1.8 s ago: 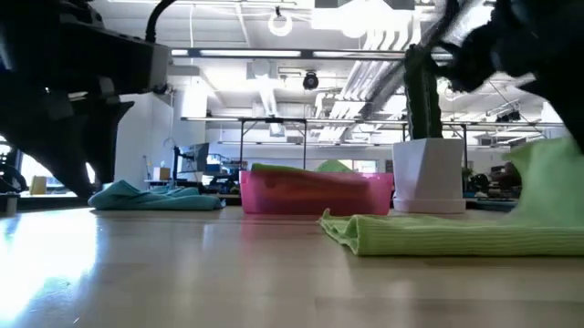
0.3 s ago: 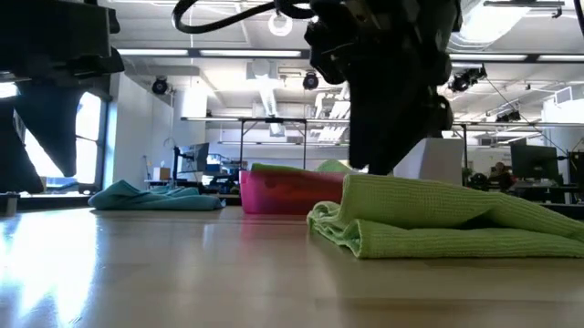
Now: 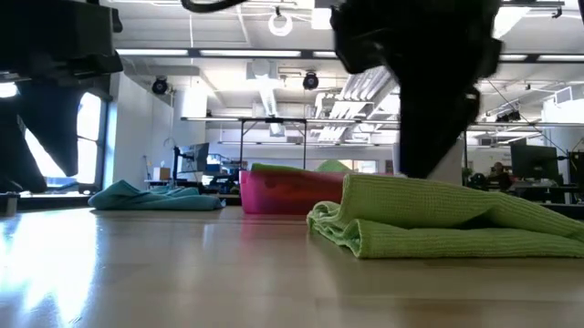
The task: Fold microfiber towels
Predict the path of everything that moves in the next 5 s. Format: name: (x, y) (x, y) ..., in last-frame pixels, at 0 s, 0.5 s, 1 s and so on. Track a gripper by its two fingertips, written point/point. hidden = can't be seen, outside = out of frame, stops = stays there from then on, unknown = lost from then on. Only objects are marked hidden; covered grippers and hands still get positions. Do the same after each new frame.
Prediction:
green microfiber towel: (445, 223) (445, 223) (445, 223) (445, 223) (447, 230) (448, 233) (453, 227) (357, 163) (302, 148) (266, 124) (253, 121)
robot's left gripper: (66, 167)/(38, 181) (79, 164)/(56, 177) (167, 126)/(133, 133) (159, 121)/(119, 120) (210, 133)/(187, 138) (204, 134)/(180, 139) (139, 119)/(109, 120) (103, 43)/(70, 33) (113, 6)/outside (119, 1)/outside (118, 4)/outside
robot's right gripper: (404, 175)/(412, 184) (448, 214)/(444, 214) (521, 185)/(482, 177) (412, 215)/(389, 190) (386, 230)/(370, 204) (373, 267)/(368, 248) (374, 247)/(374, 247) (305, 94)/(305, 94) (278, 90)/(278, 90) (258, 67)/(258, 67) (240, 70)/(240, 70)

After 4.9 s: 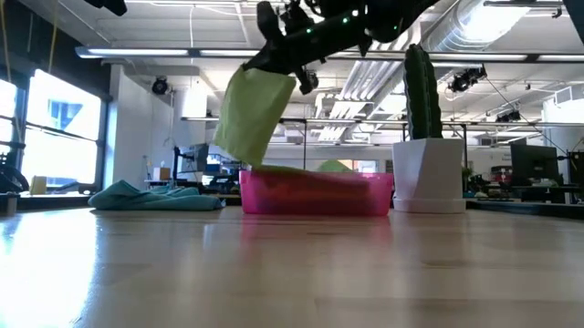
green microfiber towel: (253, 116) (253, 143) (256, 157) (274, 155) (297, 159) (300, 164) stops
teal microfiber towel: (153, 198) (153, 198) (153, 198) (153, 198) (153, 198) (153, 198) (153, 198) (153, 198) (151, 199) (146, 201) (141, 203)
robot's left gripper: (118, 3)/outside (117, 6)/outside (112, 9)/(94, 3) (111, 12)/(93, 7) (113, 12)/(95, 7) (141, 24)/(131, 24) (161, 102)/(154, 108) (209, 151)/(210, 156) (179, 181)/(183, 183) (149, 215)/(151, 216) (155, 193)/(148, 182)
robot's right gripper: (243, 69)/(243, 69) (233, 58)/(233, 58) (254, 113)/(254, 113) (293, 114)/(293, 114) (319, 136)/(319, 136) (316, 126)/(328, 127) (307, 79)/(317, 94) (319, 43)/(326, 67) (326, 21)/(338, 48) (350, 9)/(348, 46) (354, 9)/(345, 42)

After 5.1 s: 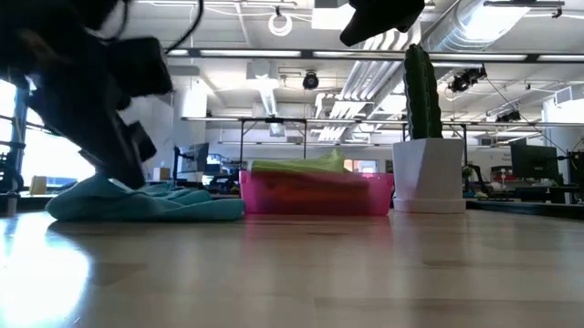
teal microfiber towel: (141, 203) (141, 203) (140, 202) (146, 205) (158, 210) (169, 217) stops
robot's left gripper: (140, 181)/(128, 167) (188, 145)/(185, 148) (113, 206)/(111, 213) (130, 214)/(128, 212) (140, 194)/(125, 175) (129, 180)/(94, 172) (182, 172)/(161, 182) (157, 203)/(134, 210) (153, 203)/(133, 207) (150, 174)/(140, 175) (127, 185)/(120, 185)
robot's right gripper: (353, 9)/(345, 42) (352, 7)/(343, 41) (351, 6)/(343, 40) outside/(319, 12) outside (267, 37)/(281, 73) (261, 38)/(276, 79) (262, 37)/(276, 78) (262, 37)/(276, 78) (266, 42)/(279, 81) (269, 46)/(282, 84)

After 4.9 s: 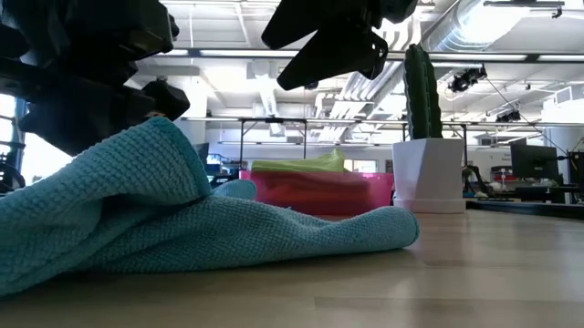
teal microfiber towel: (167, 218) (167, 218) (167, 218) (166, 218) (165, 218) (162, 215) (128, 178) (109, 117) (131, 94) (104, 120) (92, 130)
robot's left gripper: (130, 184)/(125, 184) (112, 191)/(84, 192) (96, 200)/(53, 203) (84, 204)/(46, 211) (123, 172)/(99, 176) (105, 131)/(105, 131) outside outside outside outside outside
robot's right gripper: (269, 46)/(282, 84) (269, 46)/(282, 84) (269, 47)/(281, 84) (267, 50)/(280, 84) (267, 49)/(280, 84) (272, 54)/(275, 79) (250, 86)/(246, 92) (258, 19)/(243, 36) (238, 31)/(251, 36) outside outside

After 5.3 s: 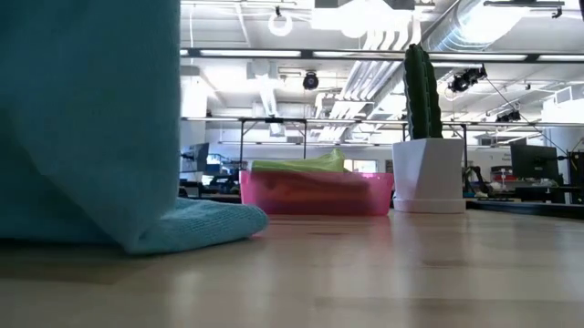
teal microfiber towel: (89, 132) (119, 119) (148, 106) (180, 96) (219, 100) (219, 100) (269, 106) (319, 113) (347, 114) (370, 114) (392, 114)
robot's right gripper: outside outside outside outside/(179, 39) (165, 13)/(174, 31) (206, 44)/(208, 48) (309, 55)/(309, 55) (464, 63)/(464, 63) (485, 67)/(485, 67) (452, 64)/(452, 64) (509, 35)/(509, 35)

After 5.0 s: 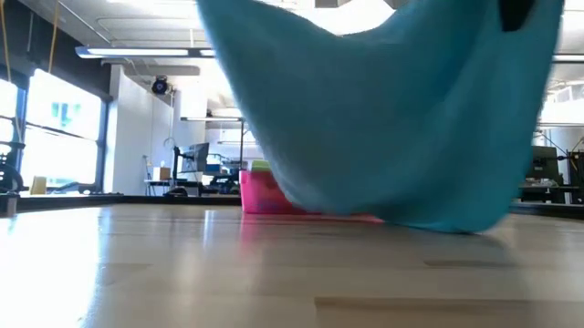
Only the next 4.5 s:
teal microfiber towel: (392, 114) (379, 141) (368, 126) (343, 98) (345, 143) (358, 171) (362, 171) (349, 117) (345, 71) (385, 61)
robot's left gripper: outside (185, 16)/(185, 16) outside outside (162, 65)/(162, 65) (121, 91)/(121, 91) (159, 67)/(159, 66) outside outside outside
robot's right gripper: (509, 35)/(509, 35) (566, 93)/(566, 93) (452, 47)/(452, 47) (408, 14)/(408, 14) (453, 88)/(453, 88) outside outside outside outside outside

